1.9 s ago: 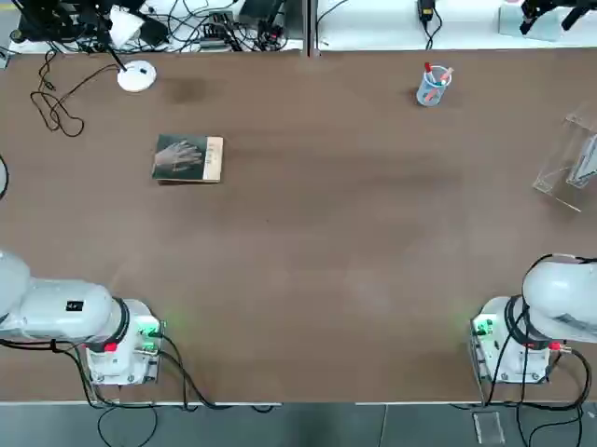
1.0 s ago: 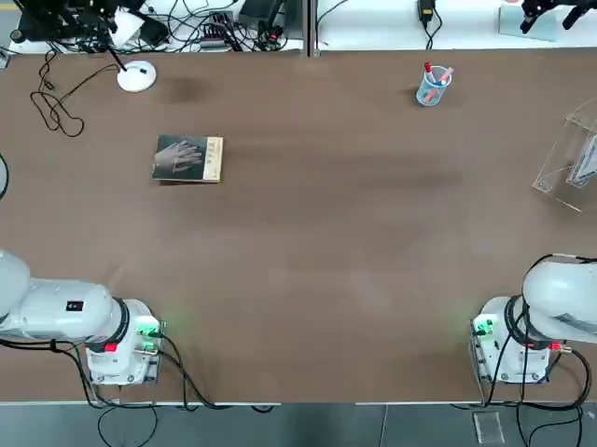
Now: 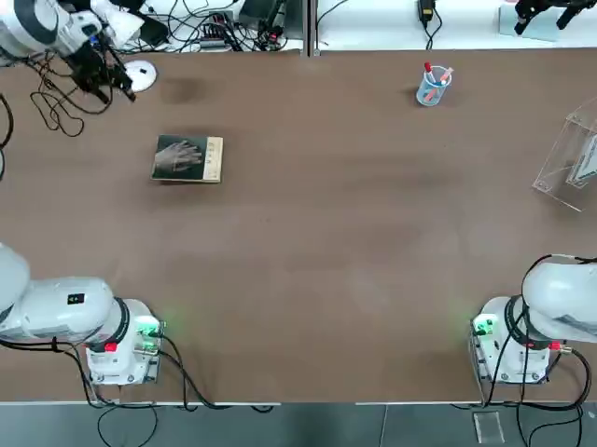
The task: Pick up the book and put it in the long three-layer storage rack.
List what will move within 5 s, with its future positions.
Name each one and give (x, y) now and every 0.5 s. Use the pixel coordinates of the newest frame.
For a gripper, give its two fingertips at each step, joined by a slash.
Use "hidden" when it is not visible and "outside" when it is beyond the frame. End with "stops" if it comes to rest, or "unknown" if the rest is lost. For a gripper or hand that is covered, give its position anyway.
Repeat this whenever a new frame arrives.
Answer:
left gripper: (108, 103)/(133, 100) (111, 122)/(135, 119) (115, 130)/(136, 128) (123, 137)/(141, 135) (130, 137)/(144, 135) (136, 138)/(147, 134) (143, 145)/(152, 138) (147, 146)/(155, 139) (151, 147)/(157, 139) (154, 148)/(160, 140) (157, 148)/(164, 140)

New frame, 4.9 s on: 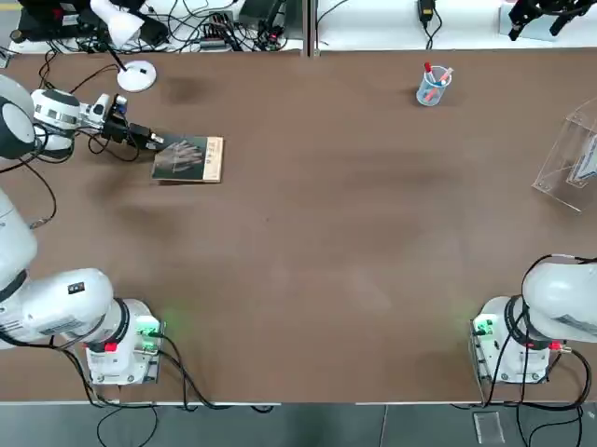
dark green book: (188, 159) (188, 159) (188, 159) (188, 159) (189, 159) (192, 160) (193, 160) (192, 150) (191, 138) (207, 120) (234, 99)
left gripper: (157, 148)/(163, 140) (160, 150)/(167, 140) (164, 148)/(169, 140) (167, 146)/(171, 141) (169, 147)/(172, 143) (170, 150)/(173, 147) (170, 151)/(173, 148) (169, 139)/(172, 136) (168, 123)/(171, 121) (183, 103)/(186, 100) (209, 79)/(211, 76)

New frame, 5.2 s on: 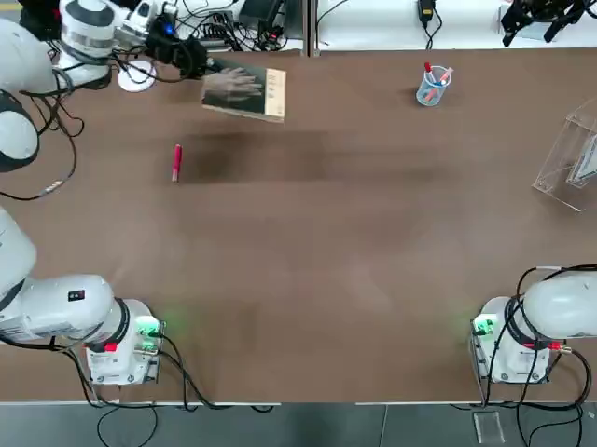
dark green book: (244, 90) (290, 75) (324, 74) (335, 62) (347, 60) (360, 67) (369, 73) (374, 76) stops
left gripper: (219, 70)/(221, 66) (260, 53)/(262, 49) (295, 50)/(297, 47) (304, 43)/(305, 39) (315, 42)/(316, 39) (329, 51)/(330, 47) (337, 57)/(338, 53) (342, 62)/(343, 59) stops
right gripper: (506, 46)/(547, 42) (494, 51)/(534, 48) (467, 57)/(501, 62) (452, 52)/(478, 69) (443, 51)/(459, 75) (432, 51)/(437, 82) (427, 59)/(427, 90) (424, 65)/(420, 95) (420, 74)/(415, 102) (418, 75)/(412, 104) (412, 78)/(406, 105)

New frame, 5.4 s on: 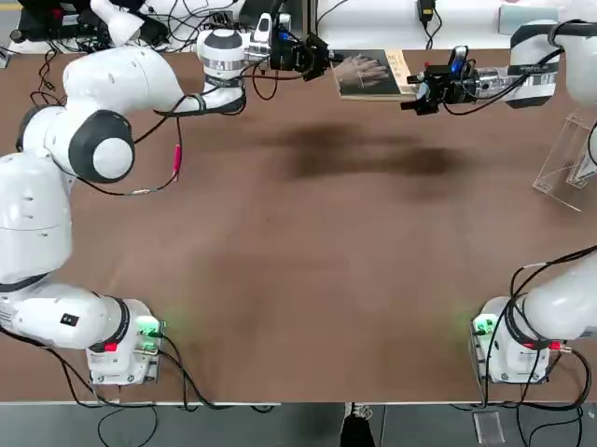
dark green book: (374, 75) (373, 75) (373, 74) (373, 73) (377, 73) (386, 75) (395, 77) (433, 78) (472, 79) (509, 81) (544, 87)
left gripper: (342, 60)/(343, 56) (342, 60)/(343, 56) (342, 59)/(343, 56) (342, 59)/(343, 55) (342, 60)/(343, 54) (341, 62)/(343, 52) (340, 64)/(342, 49) (317, 60)/(327, 45) (295, 56)/(311, 41) (267, 49)/(290, 35) (220, 39)/(248, 27)
right gripper: (408, 79)/(401, 106) (402, 77)/(396, 104) (399, 75)/(394, 102) (397, 76)/(399, 96) (400, 76)/(405, 91) (410, 74)/(415, 87) (421, 72)/(424, 83) (459, 68)/(464, 79) (498, 65)/(503, 74) (536, 61)/(541, 70) (569, 62)/(576, 71)

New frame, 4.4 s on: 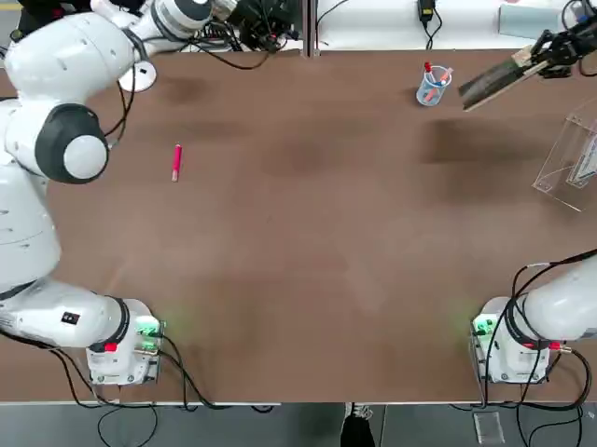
dark green book: (502, 79) (537, 86) (568, 93) (579, 100) (590, 108) (593, 113) (595, 119) (595, 126) (595, 131) stops
left gripper: (276, 51)/(298, 36) (229, 41)/(256, 29) (186, 33)/(217, 22) (161, 33)/(192, 22) (135, 32)/(168, 22) (119, 38)/(154, 31) (103, 45)/(139, 39) (87, 56)/(127, 53) (72, 60)/(112, 58) (64, 61)/(105, 61) (63, 62)/(104, 61)
right gripper: (529, 61)/(534, 70) (563, 62)/(569, 71) (590, 63)/(595, 72) outside outside outside outside outside outside outside outside

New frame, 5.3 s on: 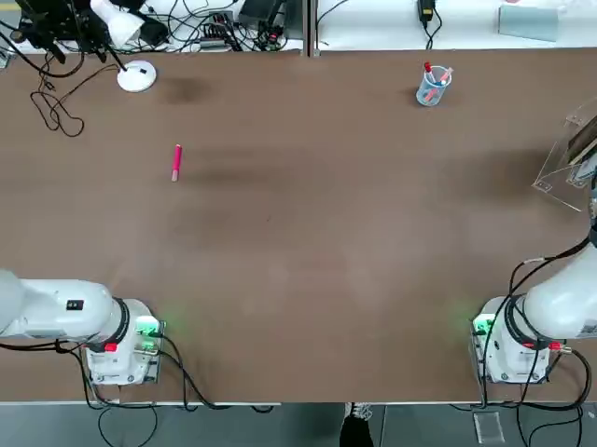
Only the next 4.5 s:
dark green book: (594, 134) (589, 132) (586, 130) (585, 128) (584, 127) (584, 128) (583, 132) (580, 138) stops

